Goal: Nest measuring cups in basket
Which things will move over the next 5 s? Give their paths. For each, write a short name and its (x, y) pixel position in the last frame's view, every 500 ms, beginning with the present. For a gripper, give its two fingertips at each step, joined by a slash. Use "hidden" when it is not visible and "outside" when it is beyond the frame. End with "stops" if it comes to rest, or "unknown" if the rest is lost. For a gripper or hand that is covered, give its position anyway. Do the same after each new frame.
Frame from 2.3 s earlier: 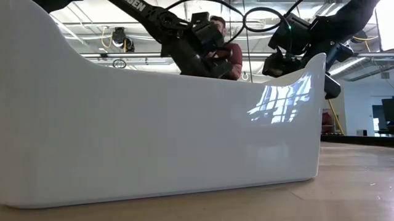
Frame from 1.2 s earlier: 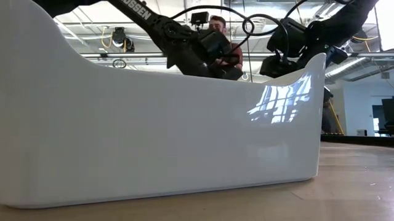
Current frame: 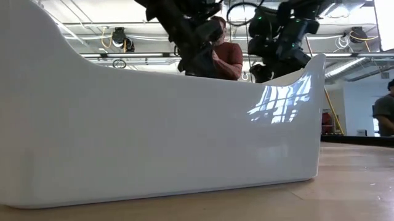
robot's left gripper: (218, 78)/(218, 77) (214, 73)/(214, 73) (196, 48)/(196, 47) (189, 55)/(189, 54) stops
robot's right gripper: (268, 98)/(256, 98) (266, 112)/(250, 112) (263, 116)/(245, 114) (258, 116)/(240, 114) (247, 117)/(229, 115) (249, 124)/(230, 123) (248, 124)/(228, 123) (245, 123)/(227, 123) (243, 123)/(224, 123) (242, 135)/(224, 132) (239, 135)/(230, 133)

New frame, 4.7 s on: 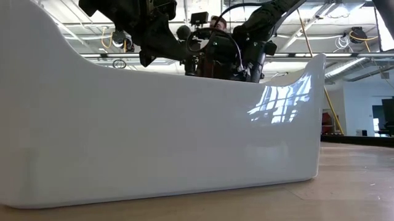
robot's left gripper: (186, 55)/(186, 54) (186, 55)/(186, 54) (186, 55)/(186, 54) (186, 55)/(186, 54) (186, 55)/(186, 54) (186, 55)/(186, 54) (186, 55)/(186, 54) (186, 55)/(186, 54) (185, 56)/(186, 54) (185, 56)/(186, 55) (172, 55)/(173, 54)
robot's right gripper: (240, 134)/(225, 132) (241, 135)/(233, 134) (244, 124)/(232, 123) (247, 123)/(230, 122) (241, 126)/(228, 126) (241, 126)/(231, 126) (244, 126)/(231, 127) (245, 129)/(232, 130) (243, 132)/(233, 132) stops

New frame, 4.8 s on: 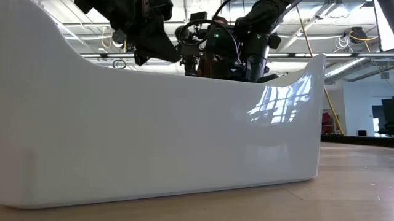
white plastic basket: (151, 123) (151, 123) (151, 123) (151, 123) (151, 123) (159, 122) (172, 120) (185, 118) stops
colorful measuring cup set: hidden hidden (206, 97) (193, 69) (181, 42) hidden hidden hidden hidden hidden hidden
robot's left gripper: (181, 58)/(181, 57) (157, 54)/(157, 52) (139, 63)/(139, 62) (122, 83)/(122, 82) (123, 81)/(123, 80) (123, 80)/(123, 78) (123, 80)/(123, 78) (123, 79)/(123, 78) (127, 66)/(127, 64) (116, 19)/(116, 19) (112, 51)/(112, 51)
robot's right gripper: (242, 133)/(233, 132) (240, 126)/(233, 125) (236, 102)/(229, 102) (240, 57)/(230, 62) (233, 26)/(220, 37) (225, 63)/(213, 72) (220, 118)/(208, 122) (238, 99)/(208, 113) outside/(191, 3) outside (293, 36)/(293, 36)

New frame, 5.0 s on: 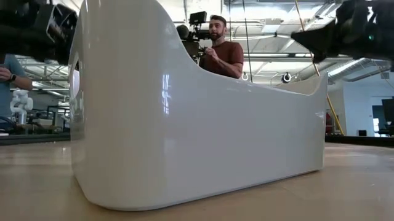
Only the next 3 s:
robot's left gripper: (112, 51)/(112, 51) (110, 65)/(110, 64) stops
robot's right gripper: (293, 36)/(293, 36) (292, 50)/(292, 50) stops

